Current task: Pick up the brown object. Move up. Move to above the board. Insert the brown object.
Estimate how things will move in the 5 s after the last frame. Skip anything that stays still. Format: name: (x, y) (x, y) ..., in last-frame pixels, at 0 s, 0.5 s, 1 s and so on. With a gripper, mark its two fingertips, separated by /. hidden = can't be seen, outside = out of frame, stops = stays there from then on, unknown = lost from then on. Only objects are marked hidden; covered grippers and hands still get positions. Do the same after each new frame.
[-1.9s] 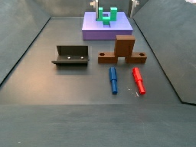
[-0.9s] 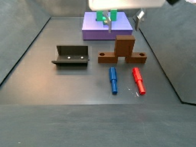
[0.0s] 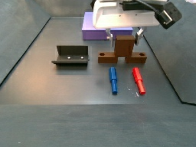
brown T-shaped block: (123, 50) (123, 50) (123, 50) (122, 49) (123, 42) (128, 16) (132, 1) hidden hidden hidden hidden
gripper: (112, 45)/(135, 44) (117, 45)/(128, 45) (117, 46)/(128, 45) (117, 45)/(127, 45) (116, 37)/(127, 37) (122, 5)/(135, 4) outside outside outside outside outside

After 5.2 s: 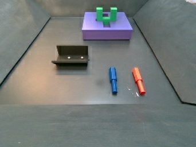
brown T-shaped block: hidden hidden hidden hidden (108, 1) (108, 4) (107, 9) (107, 13) (106, 14) (106, 14) (106, 16)
gripper: outside outside outside outside outside outside outside/(106, 1) (105, 5)/(105, 7) (104, 5)/(104, 7) (103, 7)/(103, 9) (104, 8)/(104, 11)

